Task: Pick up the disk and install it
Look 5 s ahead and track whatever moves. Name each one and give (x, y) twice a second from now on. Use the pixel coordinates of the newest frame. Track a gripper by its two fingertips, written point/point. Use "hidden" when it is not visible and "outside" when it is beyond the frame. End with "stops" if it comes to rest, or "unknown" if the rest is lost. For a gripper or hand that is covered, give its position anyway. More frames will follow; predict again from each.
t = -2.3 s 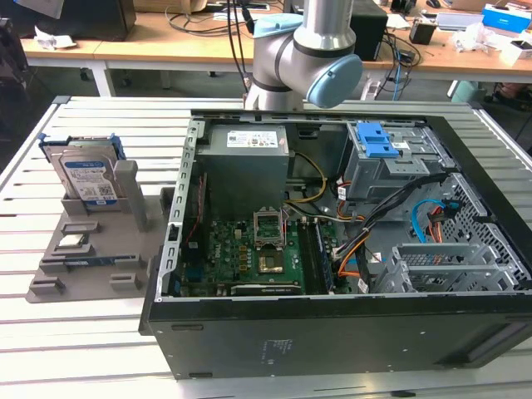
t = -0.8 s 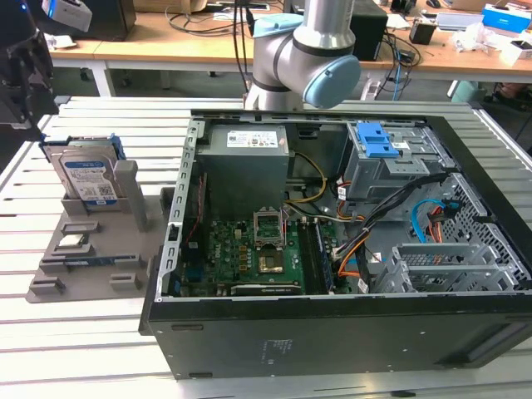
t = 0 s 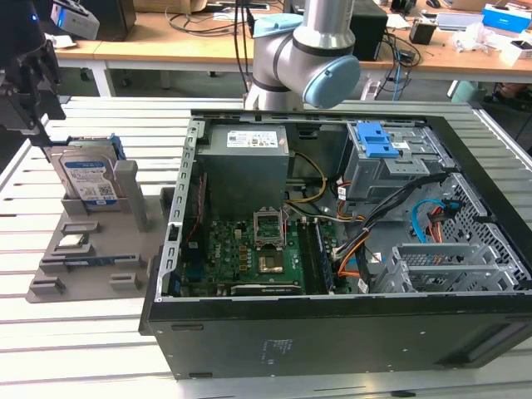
black robot gripper: (42, 145)/(58, 118) (44, 149)/(60, 122) (47, 153)/(62, 126) (52, 154)/(67, 128) (56, 158)/(71, 131) (61, 163)/(75, 137) (66, 167)/(79, 141) (70, 171)/(82, 145) (74, 175)/(85, 150) (76, 175)/(85, 153) (77, 174)/(84, 156)

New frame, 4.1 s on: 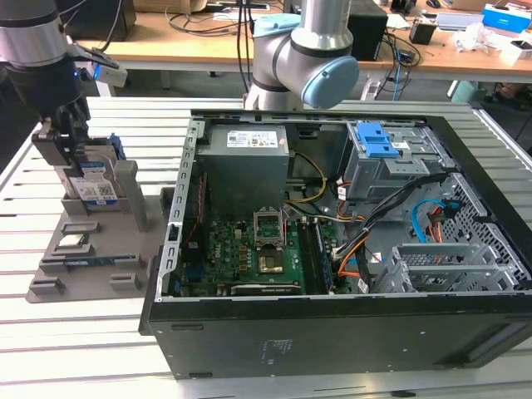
hard disk in blue caddy: (88, 173) (88, 172) (89, 172) (89, 172) (89, 171) (89, 171) (89, 170) (88, 168) (88, 166) (87, 163) (86, 159)
black robot gripper: (75, 175)/(86, 150) (76, 175)/(85, 154) (77, 174)/(84, 157) (79, 173)/(84, 160) (80, 172)/(83, 162) (80, 173)/(83, 163) (80, 172)/(83, 162) (79, 170)/(83, 160) (79, 168)/(82, 158) (78, 165)/(81, 155) (77, 161)/(80, 151)

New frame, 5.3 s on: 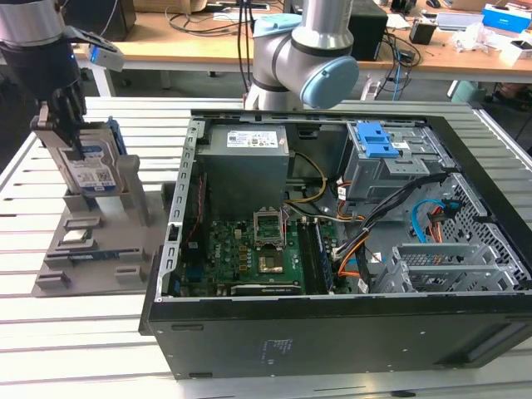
hard disk in blue caddy: (86, 157) (84, 152) (82, 145) (80, 138) (78, 132) (76, 124) (74, 120) (74, 118) (73, 116) (73, 115) (71, 112)
black robot gripper: (76, 159)/(79, 149) (74, 153)/(78, 143) (72, 145)/(76, 135) (70, 136)/(73, 126) (68, 129)/(71, 120) (65, 121)/(68, 112) (63, 116)/(66, 107) (62, 114)/(65, 105) (61, 113)/(65, 104) (61, 111)/(64, 102) (60, 108)/(63, 98)

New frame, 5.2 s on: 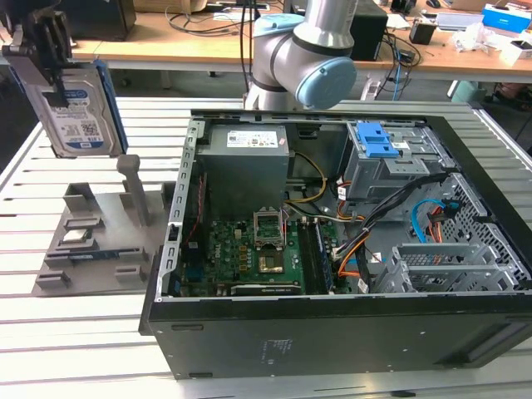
hard disk in blue caddy: (71, 110) (69, 103) (68, 100) (66, 96) (66, 93) (65, 89) (64, 85) (62, 81) (61, 76) (60, 70) (59, 66)
black robot gripper: (59, 106)/(62, 96) (57, 98)/(60, 89) (56, 95)/(59, 86) (54, 91)/(58, 82) (53, 88)/(57, 78) (51, 84)/(55, 74) (50, 80)/(54, 71) (48, 75)/(52, 66) (46, 69)/(50, 60) (44, 64)/(48, 55) (42, 59)/(46, 50)

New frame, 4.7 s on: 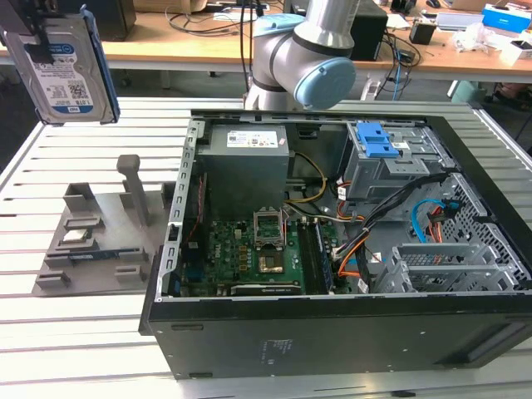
hard disk in blue caddy: (60, 68) (58, 64) (57, 59) (55, 54) (54, 48) (53, 42) (51, 35) (57, 32) (66, 32) (76, 32) (89, 33)
black robot gripper: (43, 62)/(47, 52) (42, 57)/(46, 48) (40, 52)/(44, 43) (38, 46)/(42, 38) (36, 40)/(40, 32) (34, 33)/(38, 25) (31, 26)/(36, 17) (37, 23)/(41, 14) (48, 23)/(52, 15) (59, 23)/(63, 15) (73, 24)/(76, 16)

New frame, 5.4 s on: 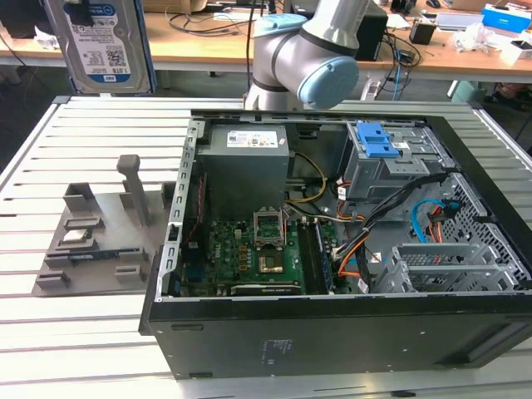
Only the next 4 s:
hard disk in blue caddy: (99, 33) (114, 33) (128, 33) (140, 34) (156, 35) (172, 35) (186, 35) (201, 35) (216, 36)
black robot gripper: (82, 24)/(86, 16) (99, 25)/(102, 16) (113, 25)/(116, 17) (125, 25)/(127, 17) (143, 26)/(145, 17) (159, 26)/(161, 18) (174, 27)/(175, 18) (190, 27)/(191, 19) (206, 27)/(207, 19)

